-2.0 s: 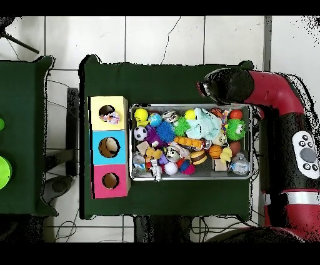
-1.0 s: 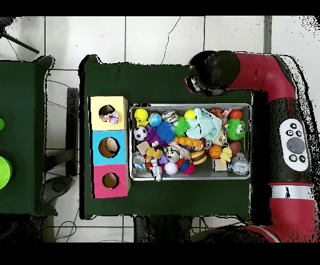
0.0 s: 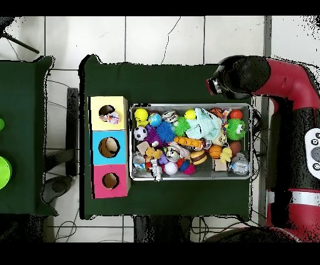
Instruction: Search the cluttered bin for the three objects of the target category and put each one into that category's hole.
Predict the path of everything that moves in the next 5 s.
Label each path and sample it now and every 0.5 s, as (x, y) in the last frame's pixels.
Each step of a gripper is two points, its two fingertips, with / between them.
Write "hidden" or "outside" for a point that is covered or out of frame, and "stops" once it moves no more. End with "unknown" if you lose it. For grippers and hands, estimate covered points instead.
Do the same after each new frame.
gripper: (215, 86)/(225, 81) (221, 98)/(231, 93) (214, 105)/(224, 100) (205, 103)/(215, 98) (199, 104)/(208, 99) (200, 103)/(209, 98) (217, 104)/(227, 100) (224, 110)/(234, 106) (215, 122)/(224, 118) (210, 126)/(219, 122) (203, 121)/(212, 118)

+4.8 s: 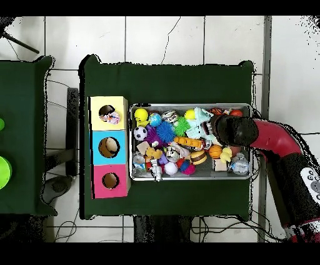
light blue cloth: (203, 124) (201, 124) (202, 124) (199, 123) (176, 117) (148, 119) (151, 134) (164, 141) (167, 138) stops
gripper: (204, 122)/(213, 118) (198, 121)/(206, 118) (202, 118)/(202, 118) (196, 114)/(196, 114) (168, 103)/(168, 103) (141, 109)/(141, 109) (149, 124)/(149, 124) (166, 135)/(171, 135) (165, 140)/(176, 139) (163, 137)/(174, 135) (178, 123)/(189, 122)

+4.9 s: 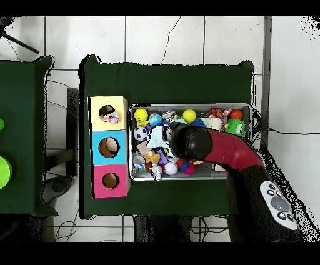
gripper: (170, 128)/(180, 127) (196, 117)/(206, 116) (213, 113)/(224, 112) (217, 110)/(227, 110) (214, 114)/(223, 114) (220, 119)/(228, 119) (222, 122)/(230, 122) (227, 125)/(236, 124) (238, 121)/(247, 120) (234, 123)/(243, 123) (226, 126)/(234, 125)

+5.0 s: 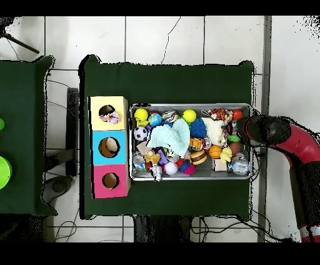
multicoloured braided rope: (227, 126) (226, 126) (225, 126) (223, 125) (214, 123) (198, 118) (186, 117) (177, 123) (167, 127) (156, 127) (143, 127)
cream cloth: (215, 131) (214, 130) (213, 130) (212, 129) (210, 128) (211, 126) (216, 123) stops
striped tiger toy: (218, 114) (217, 114) (216, 114) (214, 113) (205, 112) hidden hidden (201, 112) stops
gripper: (226, 126)/(235, 125) (221, 125)/(229, 124) (219, 120)/(226, 119) (221, 118)/(221, 118) (212, 114)/(212, 114) (197, 108)/(197, 108) (182, 102)/(182, 102) (175, 113)/(175, 113) (166, 120)/(166, 120) (155, 119)/(155, 119) (145, 119)/(145, 119)

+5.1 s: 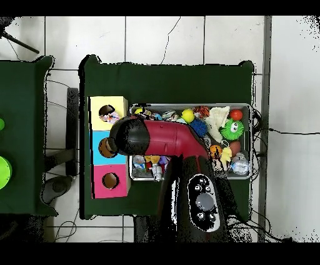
multicoloured braided rope: (141, 127) (130, 127) (118, 125) hidden hidden hidden hidden hidden (105, 119) stops
gripper: (142, 119)/(142, 119) (130, 120)/(130, 120) (118, 121)/(118, 121) (115, 112)/(115, 112) (114, 105)/(114, 105) (113, 105)/(113, 105) (112, 108)/(112, 108) (110, 117)/(110, 117) (109, 115)/(109, 115) (107, 110)/(107, 110) (107, 110)/(107, 110)

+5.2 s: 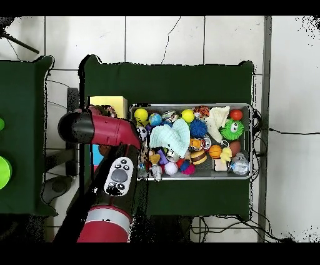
gripper: (109, 109)/(109, 109) (121, 105)/(121, 105) (119, 105)/(119, 105) (118, 104)/(118, 104) (119, 105)/(119, 105) (117, 111)/(118, 111) (117, 113)/(118, 114) (118, 114)/(118, 114) (117, 114)/(117, 114) (109, 113)/(119, 114) (110, 113)/(120, 114)

